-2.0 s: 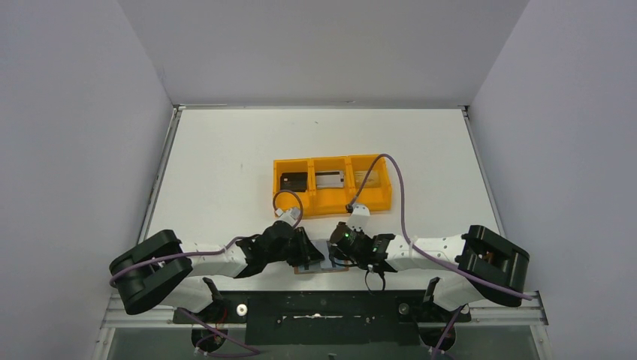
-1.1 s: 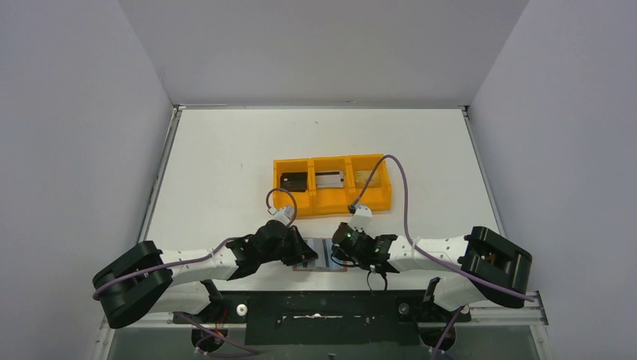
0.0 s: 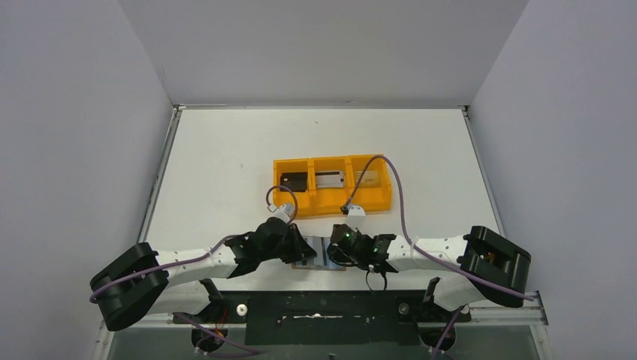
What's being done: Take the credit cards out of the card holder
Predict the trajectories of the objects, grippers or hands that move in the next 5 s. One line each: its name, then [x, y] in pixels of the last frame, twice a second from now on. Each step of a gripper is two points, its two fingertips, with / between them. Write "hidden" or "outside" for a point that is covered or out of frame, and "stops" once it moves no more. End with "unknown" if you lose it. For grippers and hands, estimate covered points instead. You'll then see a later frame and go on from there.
silver card with black stripe: [317, 251] [312, 244] [299, 231] [290, 227] [294, 230] [308, 232] [319, 233] [321, 235] [322, 236] [334, 223] [345, 200]
robot's left gripper: [316, 253]/[316, 253] [310, 246]/[310, 246] [295, 234]/[295, 234] [286, 231]/[286, 231] [291, 235]/[291, 235] [307, 234]/[307, 234] [319, 238]/[319, 238] [322, 241]/[322, 241] [316, 239]/[316, 239] [298, 223]/[310, 221] [277, 200]/[297, 197]
robot's right gripper: [329, 250]/[333, 250] [331, 249]/[335, 249] [322, 241]/[328, 241] [319, 253]/[324, 253] [323, 244]/[329, 244] [334, 229]/[347, 231] [333, 230]/[342, 229] [327, 235]/[328, 234] [328, 237]/[328, 237] [337, 223]/[337, 223] [354, 205]/[354, 205]

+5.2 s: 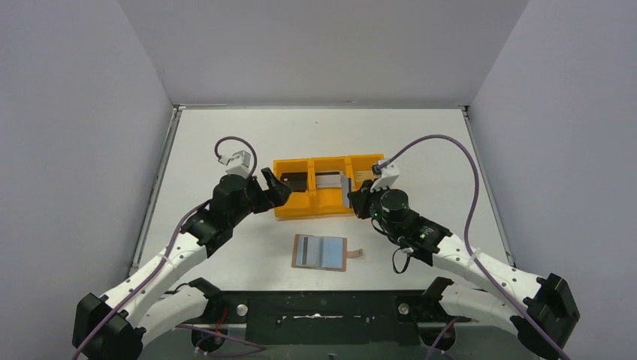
silver card with black stripe: [346, 192] [337, 180] [327, 181] [328, 181] [328, 181] [329, 181] [329, 180] [330, 180] hidden hidden hidden
robot's left gripper: [268, 194]/[290, 188] [256, 198]/[281, 195] [247, 196]/[274, 197] [234, 192]/[262, 193] [229, 191]/[258, 191] [228, 192]/[257, 192] [228, 193]/[256, 192] [230, 194]/[258, 194] [236, 196]/[262, 197] stops
robot's right gripper: [350, 194]/[350, 194] [341, 183]/[341, 183] [336, 177]/[336, 177] [330, 175]/[330, 175] [330, 172]/[330, 172] [330, 173]/[330, 172] [329, 179]/[331, 171] [326, 161]/[331, 160] [325, 192]/[328, 192] [326, 188]/[332, 188] [322, 182]/[334, 183]

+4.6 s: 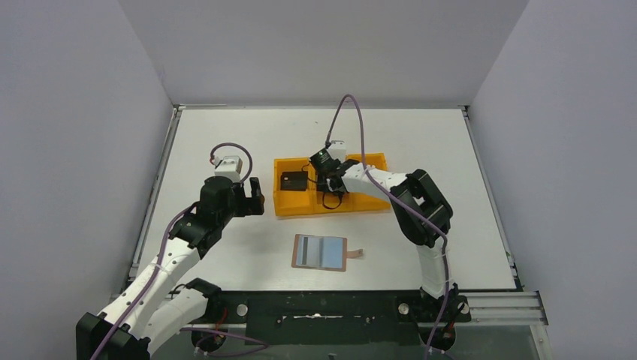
robot's right gripper: [325, 186]/[333, 187] [323, 182]/[335, 183] [323, 184]/[336, 185] [324, 188]/[337, 188] [325, 190]/[333, 190] [324, 182]/[333, 182] [302, 217]/[316, 216] [302, 248]/[313, 246] [305, 250]/[308, 249] [304, 249]/[308, 249] [302, 247]/[317, 245]

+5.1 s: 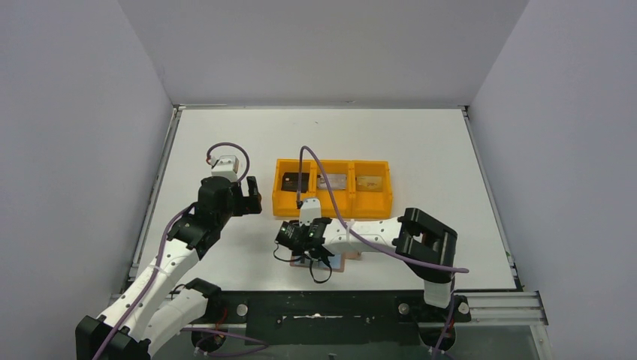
robot's left gripper: [232, 196]/[259, 195] [232, 196]/[259, 196] [231, 196]/[258, 195] [230, 196]/[257, 195] [243, 200]/[268, 198] [280, 226]/[295, 222] [305, 238]/[316, 231] [315, 240]/[321, 236] [318, 243]/[323, 240] [288, 227]/[297, 222] [282, 229]/[291, 223]
robot's right gripper: [302, 246]/[317, 245] [308, 246]/[308, 246] [300, 245]/[317, 244] [302, 247]/[313, 247] [309, 246]/[315, 246] [311, 248]/[317, 248] [311, 247]/[317, 247] [311, 249]/[321, 249] [325, 244]/[335, 246] [308, 245]/[317, 245] [311, 253]/[324, 253]

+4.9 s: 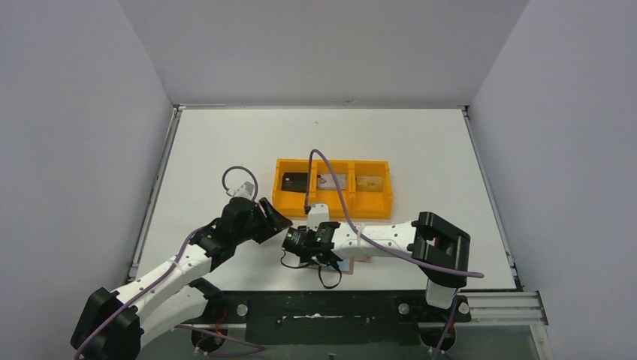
robot's left gripper: [282, 228]/[291, 223] [283, 230]/[291, 226] [283, 230]/[291, 226] [293, 233]/[302, 229] [301, 244]/[309, 239] [309, 246]/[312, 244] [316, 244]/[320, 242] [331, 246]/[336, 245] [314, 233]/[322, 230] [313, 244]/[321, 241] [320, 249]/[325, 247]
robot's right gripper: [310, 253]/[323, 252] [312, 252]/[317, 252] [314, 251]/[314, 251] [314, 247]/[314, 247] [312, 245]/[312, 245] [313, 246]/[316, 246] [333, 243]/[343, 245] [348, 237]/[360, 241] [337, 241]/[342, 242] [335, 248]/[337, 248] [335, 248]/[336, 249]

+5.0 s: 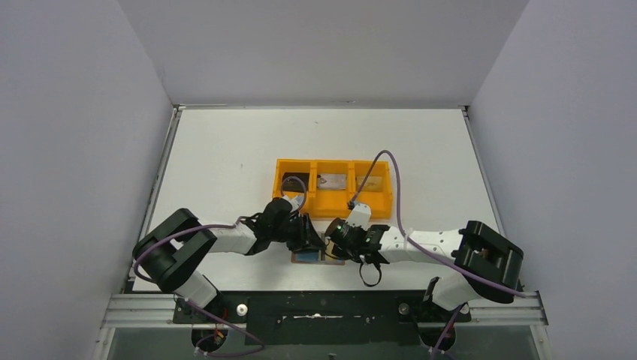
gold card with black stripe: [331, 248] [330, 248] [329, 248] [327, 248] [322, 246] [311, 240] [306, 241] [306, 241] [306, 241] [309, 242] [312, 242]
robot's left gripper: [321, 249]/[326, 247] [321, 249]/[321, 249] [320, 250]/[320, 250] [317, 250]/[317, 250] [313, 248]/[313, 248] [304, 241]/[304, 241] [300, 237]/[300, 237] [300, 238]/[300, 238] [299, 243]/[299, 243] [301, 246]/[303, 246] [304, 243]/[304, 243]
robot's right gripper: [335, 248]/[336, 249] [335, 248]/[336, 249] [334, 248]/[335, 249] [333, 248]/[333, 248] [333, 248]/[333, 248] [333, 248]/[334, 248] [332, 242]/[336, 243] [322, 231]/[326, 232] [309, 235]/[309, 235] [307, 236]/[307, 236] [312, 236]/[312, 236]

